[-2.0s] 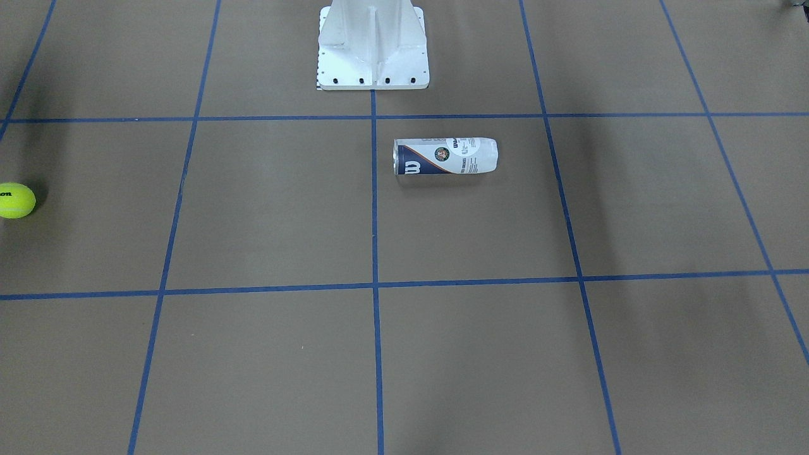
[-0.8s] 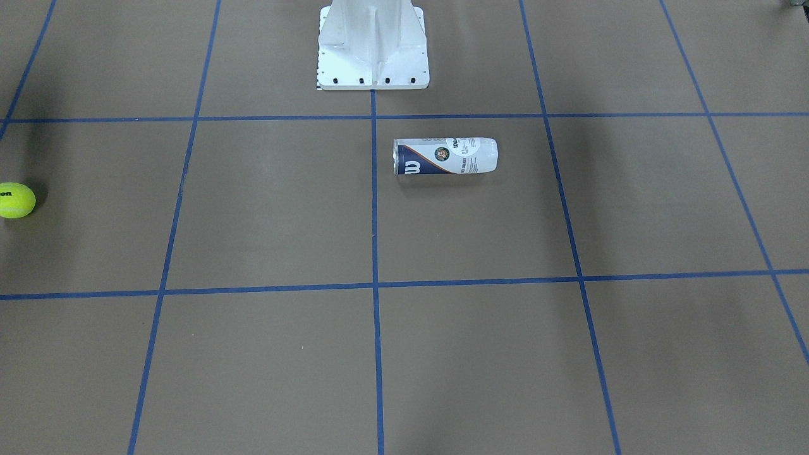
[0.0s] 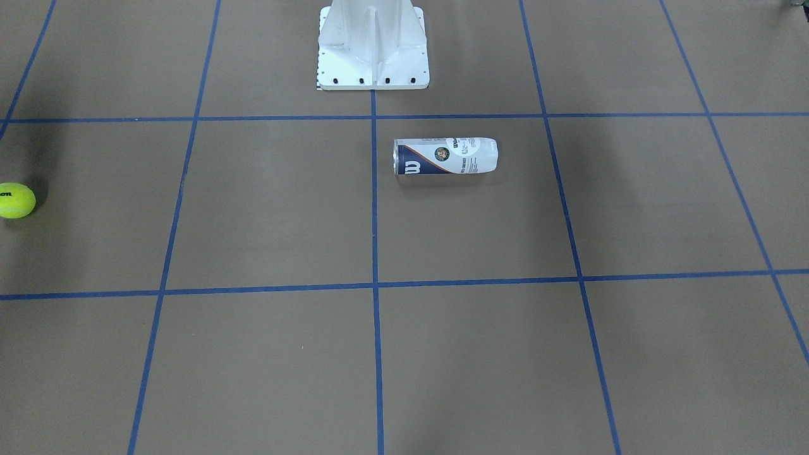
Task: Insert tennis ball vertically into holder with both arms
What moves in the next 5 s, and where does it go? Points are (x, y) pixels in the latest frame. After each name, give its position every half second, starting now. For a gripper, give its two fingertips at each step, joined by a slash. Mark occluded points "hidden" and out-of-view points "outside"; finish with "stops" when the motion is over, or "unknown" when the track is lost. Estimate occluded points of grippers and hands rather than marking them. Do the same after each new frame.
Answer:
robot's left gripper: outside (758, 252)/(704, 214) (582, 257)/(547, 212) (451, 210)/(434, 170) (411, 180)/(405, 143) (398, 171)/(397, 137) (399, 172)/(397, 138) (400, 177)/(399, 143) (399, 180)/(397, 147) (399, 183)/(397, 153) (393, 177)/(392, 151)

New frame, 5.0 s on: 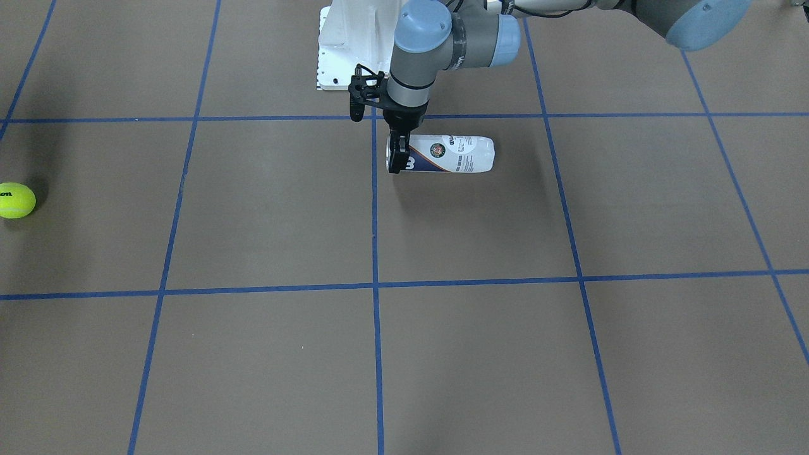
clear tennis ball can: (440, 154) (399, 136) (358, 118) (342, 131) (357, 173) (368, 200) (366, 205) (364, 210) (366, 212) (373, 212) (380, 211)
robot's left gripper: (392, 176)/(392, 150) (357, 148)/(353, 120) (316, 114)/(307, 84) (313, 123)/(296, 89) (350, 164)/(322, 129) (364, 229)/(335, 193) (363, 228)/(337, 192) (364, 225)/(341, 190) (365, 221)/(343, 187) (375, 224)/(348, 184) (387, 227)/(357, 187)

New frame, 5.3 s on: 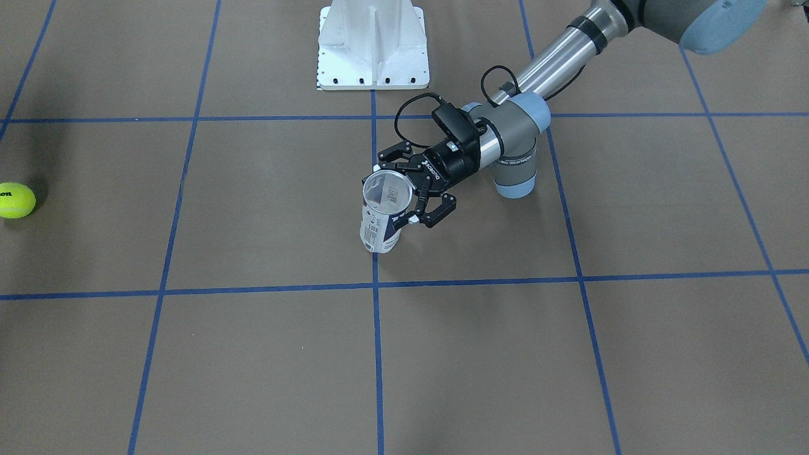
yellow tennis ball: (15, 200) (15, 200) (15, 200) (15, 200) (15, 200) (15, 200) (18, 201) (21, 204) (31, 206) (67, 208) (135, 200)
robot's left gripper: (393, 228)/(363, 189) (394, 231)/(364, 194) (386, 231)/(356, 194) (379, 227)/(351, 190) (377, 225)/(349, 188) stops
robot's right gripper: outside outside outside outside outside (6, 214)/outside (17, 201)/outside (24, 201)/outside (37, 208)/(1, 212) (70, 209)/(30, 213) (144, 204)/(102, 205)

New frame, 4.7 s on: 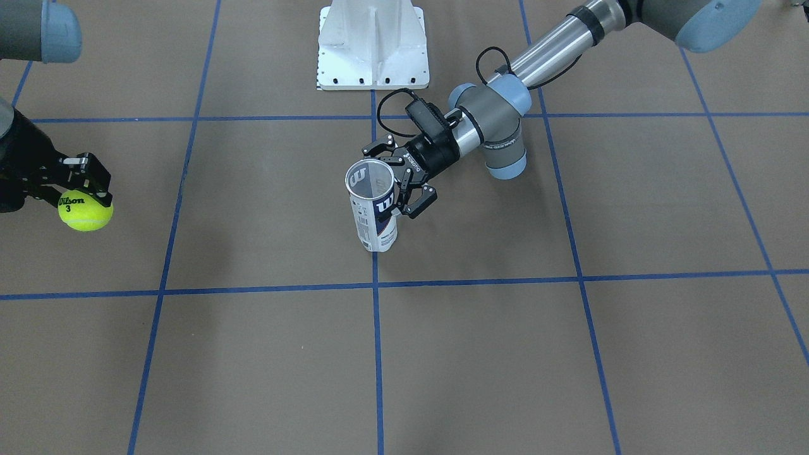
yellow tennis ball: (85, 209) (182, 192) (254, 179) (321, 168) (367, 174) (373, 209) (375, 220) stops
robot's right gripper: (97, 208)/(56, 211) (198, 193)/(157, 193) (293, 171)/(251, 171) (370, 165)/(326, 161) (396, 165)/(353, 159) (404, 165)/(345, 157) (405, 163)/(345, 156) (355, 182)/(293, 178) (204, 228)/(133, 234) (36, 315)/outside outside

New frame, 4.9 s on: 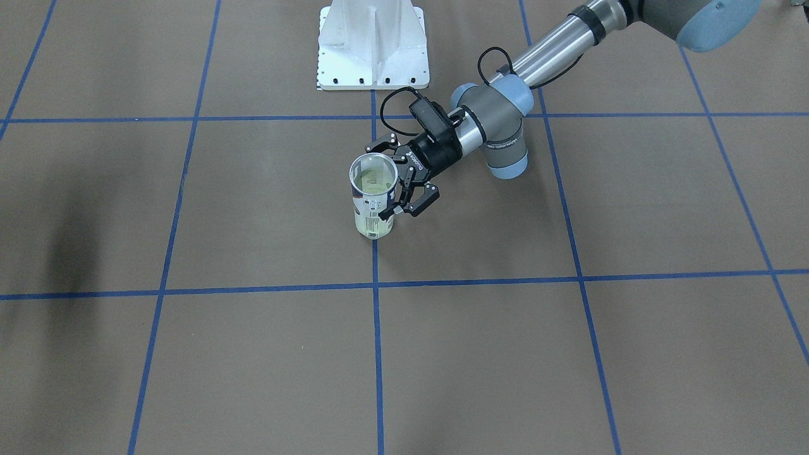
yellow tennis ball: hidden hidden hidden hidden hidden hidden hidden hidden (205, 227) (284, 187) (322, 184)
robot's right gripper: outside outside outside outside outside outside outside (80, 298)/(37, 300) (238, 226)/(199, 224) (342, 175)/(301, 171) (372, 158)/(331, 154)

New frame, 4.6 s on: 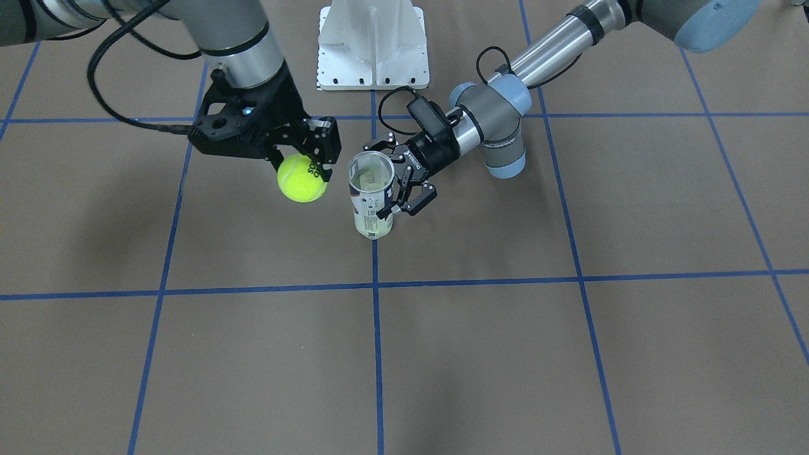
yellow tennis ball: (302, 178) (327, 185) (352, 192) (372, 197) stops
robot's left gripper: (376, 218)/(350, 182) (376, 218)/(350, 182) (375, 218)/(348, 182) (374, 218)/(348, 181) (374, 216)/(348, 180) (379, 215)/(352, 178) (406, 205)/(378, 168) (413, 192)/(387, 155) (418, 188)/(391, 150) (498, 220)/(464, 182) (649, 278)/(598, 241)
robot's right gripper: (353, 169)/(312, 164) (375, 157)/(334, 153) (382, 155)/(337, 151) (391, 153)/(332, 148) (366, 168)/(306, 165) (240, 219)/(175, 221) (119, 236)/(46, 244) (51, 240)/outside (20, 247)/outside outside outside

